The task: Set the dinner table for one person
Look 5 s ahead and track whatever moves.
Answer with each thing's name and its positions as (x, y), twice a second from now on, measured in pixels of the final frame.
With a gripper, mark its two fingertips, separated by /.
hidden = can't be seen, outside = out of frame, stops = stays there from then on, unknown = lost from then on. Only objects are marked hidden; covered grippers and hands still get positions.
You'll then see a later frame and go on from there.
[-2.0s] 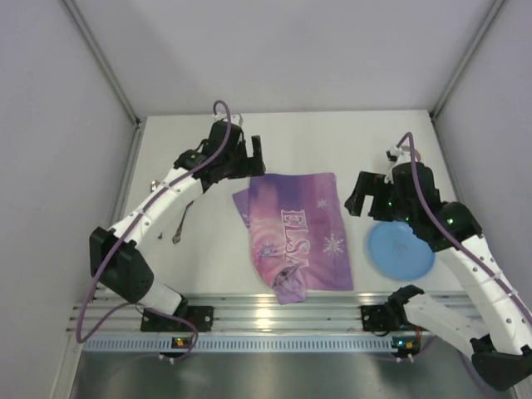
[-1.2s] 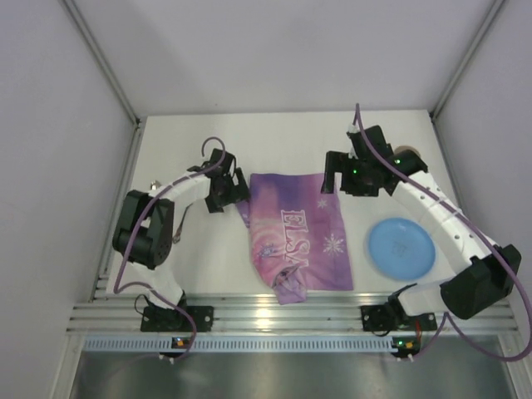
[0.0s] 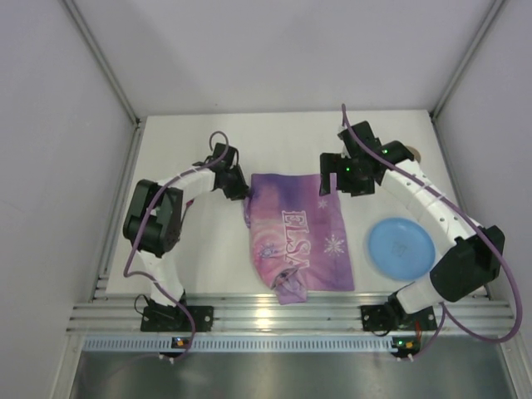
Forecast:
purple Elsa placemat: (299, 234) (297, 233) (293, 229) (292, 226) (295, 216) (306, 197) (308, 193) (308, 193) (309, 193) (307, 194) (287, 199)
beige cup: (404, 161) (404, 161) (404, 161) (404, 161) (416, 161) (446, 161) (461, 163) stops
robot's left gripper: (247, 197)/(251, 195) (244, 196)/(244, 196) (243, 187)/(243, 187) (242, 188)/(242, 188) (227, 176)/(227, 176) (198, 164)/(223, 160) (228, 182)/(254, 178) (244, 226)/(271, 222) (244, 212)/(268, 209) (259, 210)/(259, 210) (202, 208)/(221, 217)
robot's right gripper: (321, 194)/(351, 194) (316, 198)/(345, 198) (310, 207)/(336, 209) (326, 218)/(338, 219) (343, 183)/(343, 183) (355, 181)/(378, 186) (342, 162)/(369, 168) (330, 195)/(358, 199) (333, 196)/(361, 199) (333, 198)/(361, 201) (326, 202)/(352, 205)

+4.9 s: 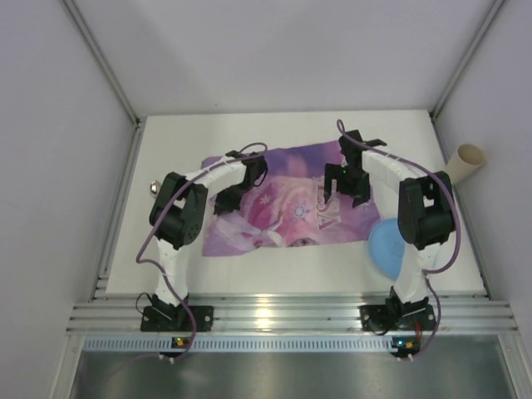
robot's left gripper: (214, 213)/(217, 214) (206, 197)/(235, 200) (253, 182)/(278, 181) (258, 176)/(283, 176) (248, 168)/(274, 168) (239, 183)/(264, 176) (242, 200)/(266, 195) (246, 208)/(268, 205) (250, 216)/(271, 213) (249, 223)/(269, 220) (247, 223)/(268, 220)
robot's right gripper: (327, 202)/(353, 206) (329, 207)/(354, 211) (320, 209)/(320, 209) (328, 231)/(328, 231) (317, 181)/(340, 188) (446, 126)/(464, 152) (475, 137)/(485, 166) (469, 153)/(468, 180) (468, 159)/(463, 185) (469, 161)/(465, 180) (459, 174)/(459, 175)

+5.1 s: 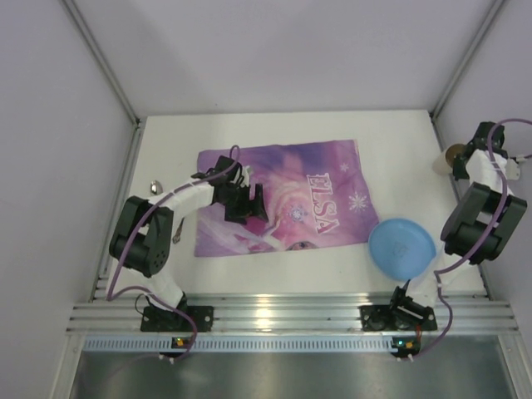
beige cup: (450, 159) (394, 119) (331, 141) (342, 157) (342, 157) (343, 157) (343, 157) (340, 157) stops
robot's left gripper: (247, 223)/(268, 220) (243, 203)/(265, 201) (229, 203)/(253, 202) (224, 208)/(249, 207) (223, 209)/(248, 209) (217, 199)/(243, 199) (172, 207)/(197, 203) (173, 214)/(194, 211) (172, 218)/(191, 215) (170, 219)/(188, 214) (179, 213)/(181, 213)
robot's right gripper: (457, 172)/(457, 172) (397, 126)/(397, 126) (347, 141)/(347, 142) (355, 158)/(356, 158) (345, 154)/(368, 163) (358, 134)/(389, 145) (384, 216)/(415, 232) (383, 220)/(414, 236) (378, 220)/(409, 234) (374, 219)/(405, 232) (374, 218)/(404, 231)

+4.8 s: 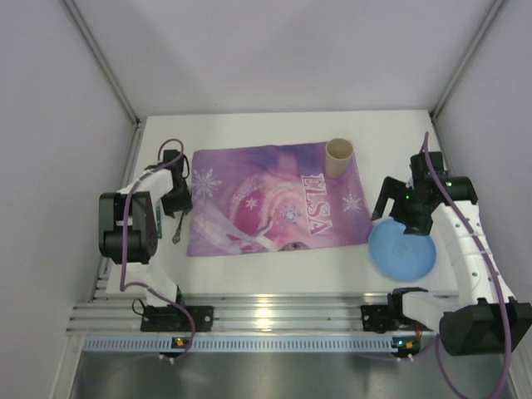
purple metal fork: (182, 214) (180, 212) (183, 201) (211, 206) (216, 206) stops
green-handled spoon: (157, 209) (157, 209) (157, 209) hidden hidden (157, 209) (157, 209) (158, 208) (160, 207) (171, 210) (212, 192)
robot's left gripper: (174, 217)/(185, 214) (180, 212)/(180, 212) (176, 204)/(176, 204) (218, 205)/(218, 205) (217, 205)/(217, 205) (205, 197)/(223, 196) (142, 203)/(161, 194) (147, 216)/(164, 207) (161, 208)/(163, 207) (167, 209)/(169, 208) (205, 185)/(208, 184)
robot's right gripper: (374, 218)/(404, 231) (373, 218)/(404, 230) (370, 219)/(400, 231) (363, 229)/(392, 240) (363, 231)/(393, 241) (363, 231)/(393, 241) (364, 230)/(394, 240) (365, 229)/(395, 240) (365, 230)/(396, 241) (365, 221)/(396, 231) (349, 213)/(377, 220)

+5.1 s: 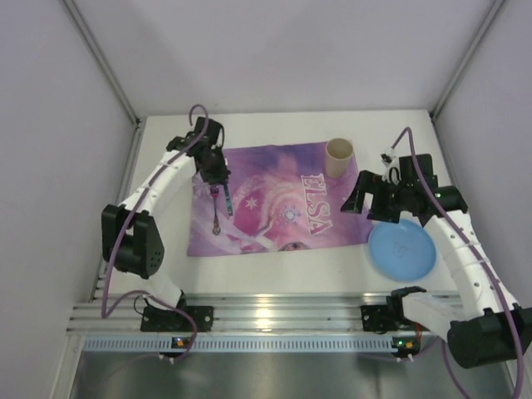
green-handled spoon: (225, 186) (300, 193) (321, 197) stops
blue plate: (402, 249) (402, 249) (402, 249) (402, 249) (402, 249) (402, 249) (406, 251) (410, 256) (373, 244) (300, 205) (273, 195)
robot's left gripper: (224, 183)/(227, 182) (304, 187)/(307, 186) (319, 193)/(328, 190) (306, 202)/(325, 198) (342, 232)/(354, 234) (352, 247)/(369, 250) (367, 250)/(381, 252) (380, 259)/(381, 260) (356, 252)/(356, 252) (256, 210)/(256, 210) (241, 203)/(241, 203)
robot's right gripper: (342, 209)/(367, 216) (346, 221)/(371, 228) (354, 233)/(382, 239) (360, 236)/(390, 244) (369, 221)/(400, 233) (387, 219)/(419, 235) (407, 212)/(439, 231) (405, 223)/(440, 238) (411, 224)/(446, 239) (395, 232)/(427, 249) (382, 217)/(412, 234)

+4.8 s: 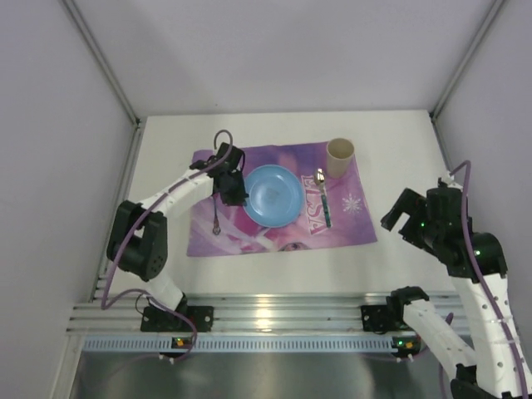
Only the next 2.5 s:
robot's left gripper: (244, 204)/(244, 204) (244, 203)/(247, 202) (225, 202)/(250, 197) (173, 200)/(204, 191) (166, 207)/(197, 198) (170, 196)/(201, 189)
robot's right gripper: (384, 219)/(415, 235) (379, 212)/(408, 229) (380, 198)/(411, 214) (325, 192)/(354, 190) (319, 185)/(350, 182) (333, 177)/(365, 177)

